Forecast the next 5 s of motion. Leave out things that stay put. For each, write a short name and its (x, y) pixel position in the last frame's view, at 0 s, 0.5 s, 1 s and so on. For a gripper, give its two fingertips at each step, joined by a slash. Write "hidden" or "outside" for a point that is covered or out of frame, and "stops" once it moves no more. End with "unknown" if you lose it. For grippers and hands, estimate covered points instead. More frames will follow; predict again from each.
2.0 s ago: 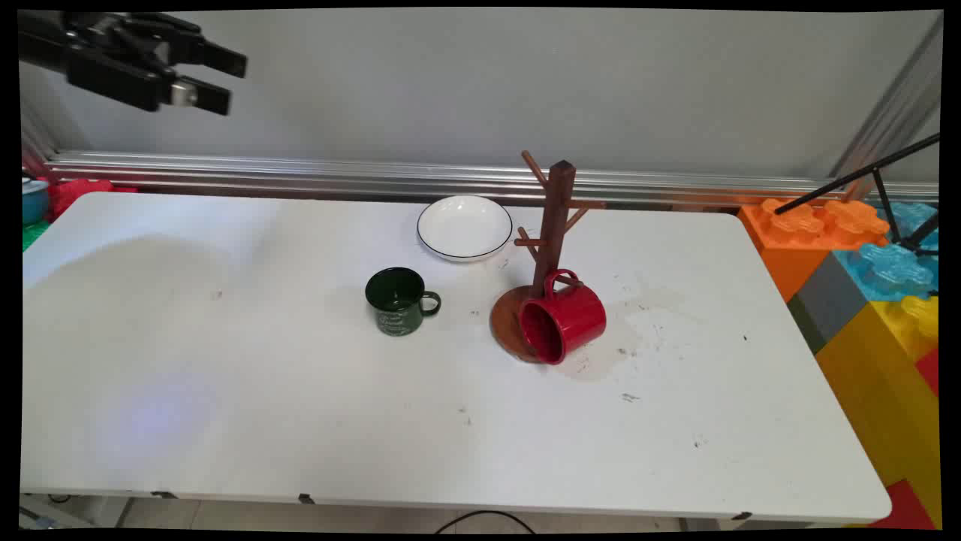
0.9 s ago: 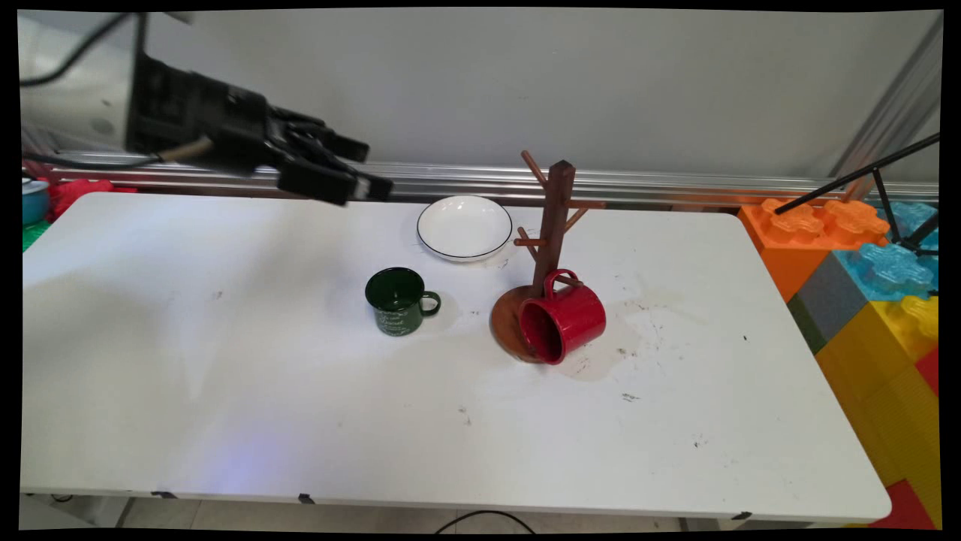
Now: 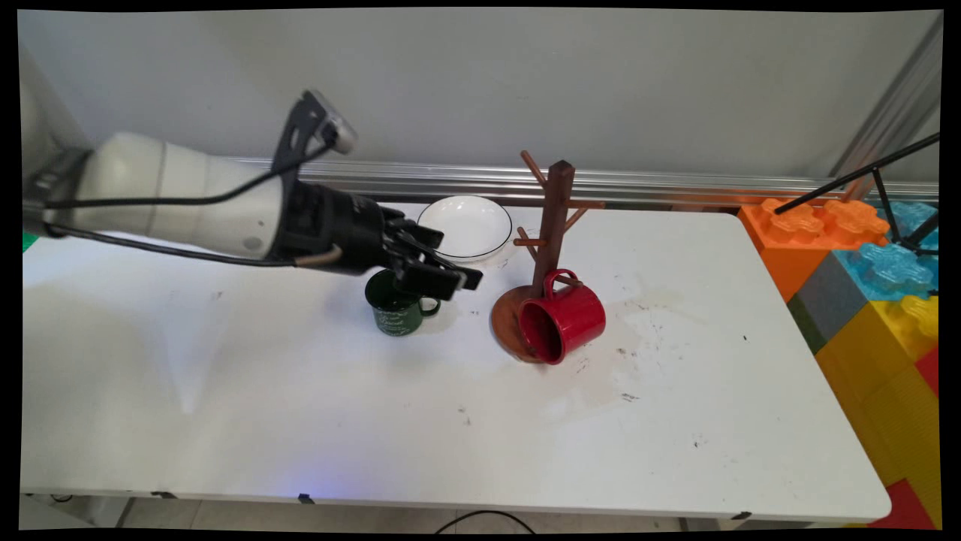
robot gripper: (480, 280)/(441, 239) (510, 312)/(467, 271) (530, 330)/(486, 290) (549, 346)/(506, 307) (571, 354)/(526, 317) (587, 359)/(540, 321) (600, 360)/(555, 325) (594, 345)/(568, 328) (587, 342)/(578, 333) (595, 346)/(586, 337) (602, 352)/(593, 343)

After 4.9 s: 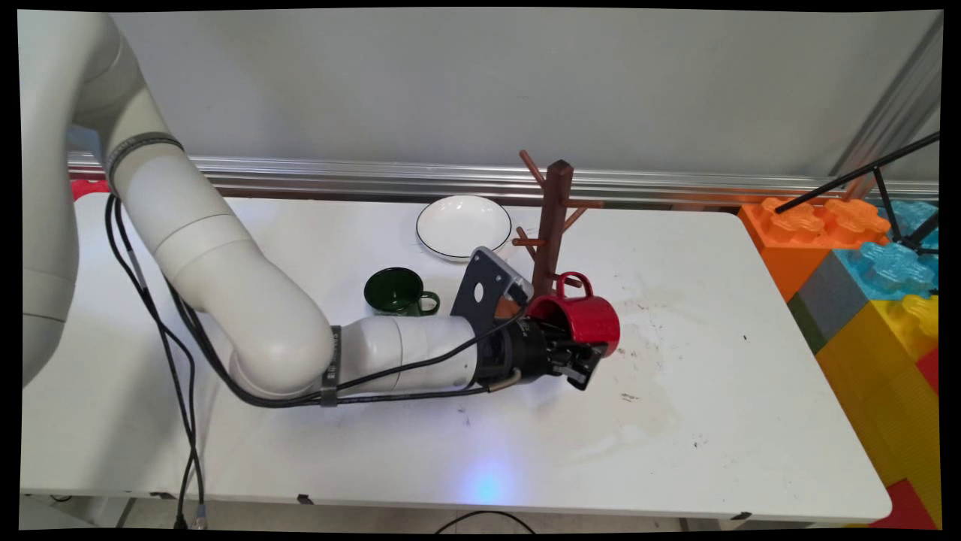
red mug: (575, 325) (578, 333) (581, 341) (569, 326) (547, 295) (523, 269) (481, 271) (434, 280) (392, 290) (379, 310) (376, 329)
robot gripper: (601, 349)/(592, 340) (604, 362)/(595, 352) (608, 376)/(599, 364) (593, 362)/(585, 350) (569, 338)/(562, 325) (540, 313)/(535, 300) (490, 314)/(487, 301) (435, 322)/(433, 310) (385, 332)/(384, 320) (371, 350)/(371, 339) (368, 365)/(368, 354)

